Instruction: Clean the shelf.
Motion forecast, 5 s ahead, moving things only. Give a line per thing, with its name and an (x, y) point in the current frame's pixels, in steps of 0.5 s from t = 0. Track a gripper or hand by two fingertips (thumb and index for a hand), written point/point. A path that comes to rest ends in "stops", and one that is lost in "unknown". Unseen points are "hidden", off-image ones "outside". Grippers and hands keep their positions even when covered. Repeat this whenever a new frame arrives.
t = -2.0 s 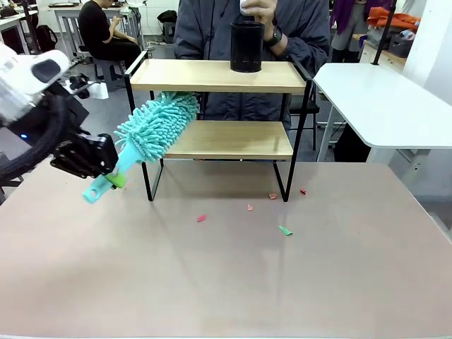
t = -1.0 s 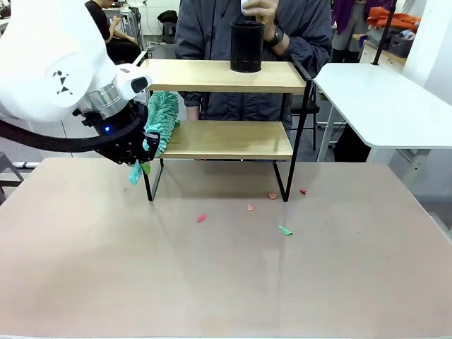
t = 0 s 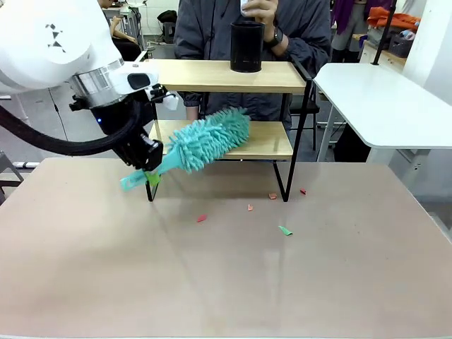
teal microfiber duster: (198, 146) (201, 190) (146, 164) (39, 90) (8, 127) (8, 127) (8, 127) (14, 124) (39, 109) (66, 166) (94, 220)
white power strip: (249, 6) (249, 6) (249, 6) (249, 6) (248, 7) (242, 11) (228, 69) (216, 116) (214, 119) stops
hand on the right: (248, 7)/(242, 6) (248, 8)/(242, 7) (248, 8)/(243, 7) (249, 8)/(243, 7) (247, 8)/(241, 8) (247, 10)/(241, 10) (235, 63)/(227, 68) (228, 104)/(218, 112) (236, 97)/(227, 97) outside outside
robot's left gripper: (157, 183)/(153, 182) (120, 211)/(120, 209) (52, 209)/(55, 207) outside outside outside outside outside outside outside outside
robot's right gripper: outside outside outside outside outside outside outside outside outside (394, 184)/(409, 165) (362, 192)/(373, 177)

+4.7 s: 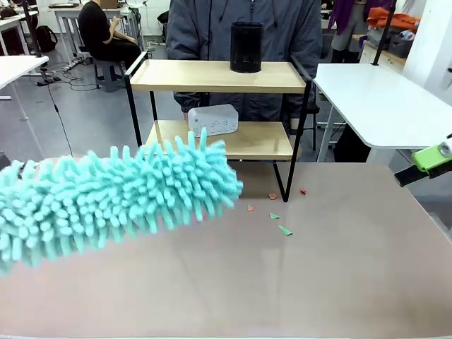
teal microfiber duster: (78, 209) (105, 227) (132, 245) (159, 263) (160, 261) (162, 263) (180, 250) (264, 208) (347, 166) (431, 124) (408, 154)
hand on the right: outside outside outside outside outside outside outside outside outside (297, 141)/(296, 157) (347, 136)/(327, 152)
robot's left gripper: outside outside outside outside outside outside/(4, 266) outside/(14, 221) outside outside outside outside
robot's right gripper: (398, 182)/(414, 162) (321, 204)/(329, 193) (271, 273)/(277, 279) (266, 284)/(270, 287) (264, 290)/(267, 293) (266, 296)/(267, 297) (275, 283)/(276, 284) (353, 203)/(357, 202) outside outside (420, 188)/(420, 182)

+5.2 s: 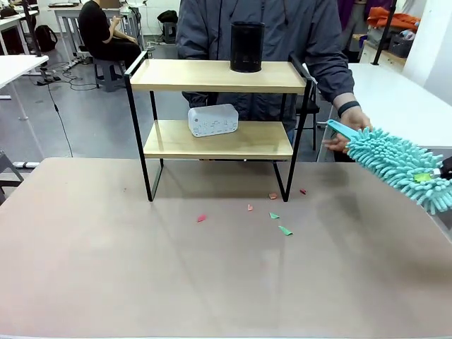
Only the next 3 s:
teal microfiber duster: (399, 166) (399, 163) (397, 162) (385, 149) (314, 45) (275, 8) (265, 9)
hand on the right: (367, 134)/(339, 150) (357, 129)/(344, 140) (354, 126)/(345, 136) (347, 120)/(338, 130) (298, 68)/(291, 73) (270, 46)/(266, 53) (264, 47)/(261, 55)
robot's right gripper: (415, 188)/(415, 182) (412, 185)/(411, 180) (418, 195)/(416, 166) (419, 193)/(418, 161) (392, 191)/(404, 151) (396, 193)/(407, 154) (397, 194)/(408, 154)

